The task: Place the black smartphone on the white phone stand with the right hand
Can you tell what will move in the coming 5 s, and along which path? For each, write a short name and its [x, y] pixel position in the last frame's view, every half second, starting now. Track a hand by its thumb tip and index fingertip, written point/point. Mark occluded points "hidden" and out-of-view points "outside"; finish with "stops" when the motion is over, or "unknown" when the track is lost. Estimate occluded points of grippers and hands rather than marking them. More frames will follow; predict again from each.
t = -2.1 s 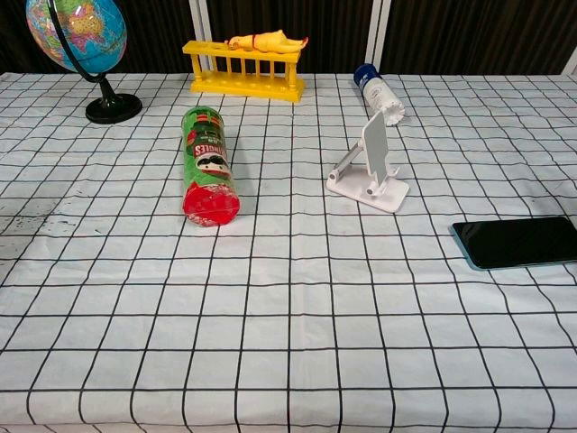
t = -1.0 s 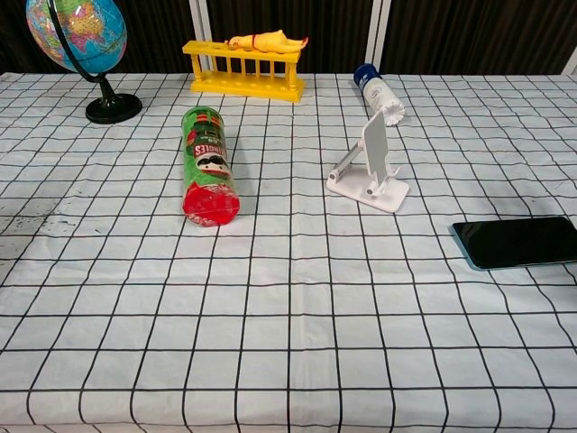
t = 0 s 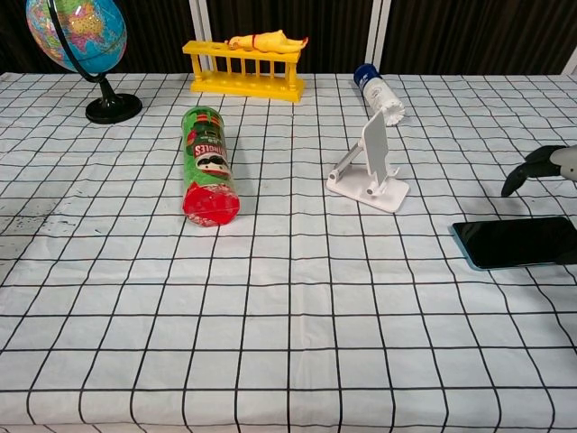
black smartphone: [520, 243] [520, 243] [521, 243] [521, 244] [522, 245] [524, 243] [520, 221] [501, 155] [461, 110] [424, 94] [406, 96]
right robot hand: [558, 262]/[504, 194] [552, 271]/[504, 207] [549, 274]/[505, 215] [544, 273]/[505, 221] [541, 273]/[506, 222] [543, 273]/[508, 222] [537, 251]/[507, 204] [500, 181]/[487, 140] [453, 132]/[461, 98] [412, 113]/[424, 84] [394, 116]/[406, 86]

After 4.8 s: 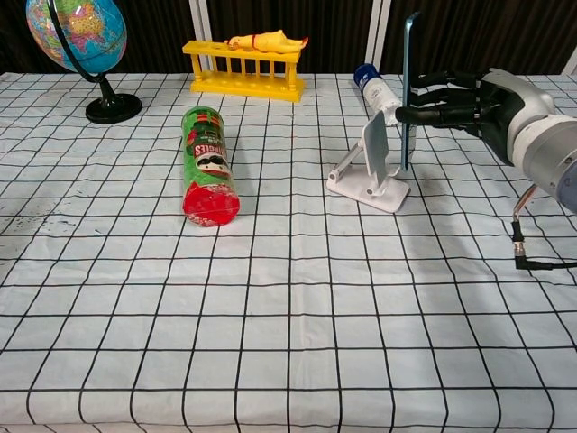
black smartphone: [409, 93] [400, 100] [405, 106] [404, 113] [401, 119] [398, 118] [392, 126] [389, 130] stops
right robot hand: [398, 114]/[410, 84] [388, 119]/[400, 88] [390, 124]/[405, 93] [390, 131]/[406, 102] [388, 137]/[402, 107] [384, 136]/[399, 106] [380, 144]/[394, 113] [376, 147]/[391, 116] [373, 153]/[389, 119] [371, 156]/[387, 120] [370, 158]/[396, 125]

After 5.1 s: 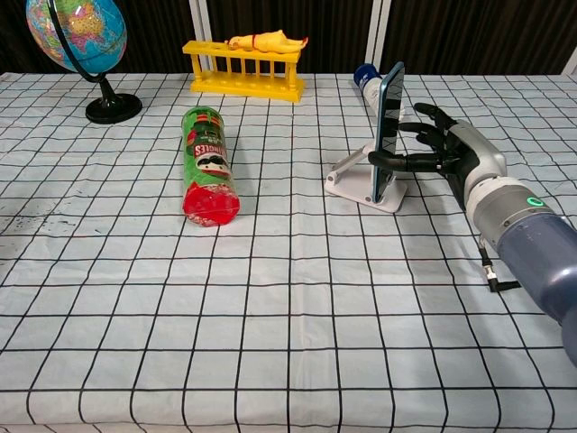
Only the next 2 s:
right robot hand: [370, 158]/[398, 126] [379, 159]/[419, 116] [433, 154]/[469, 101] outside outside

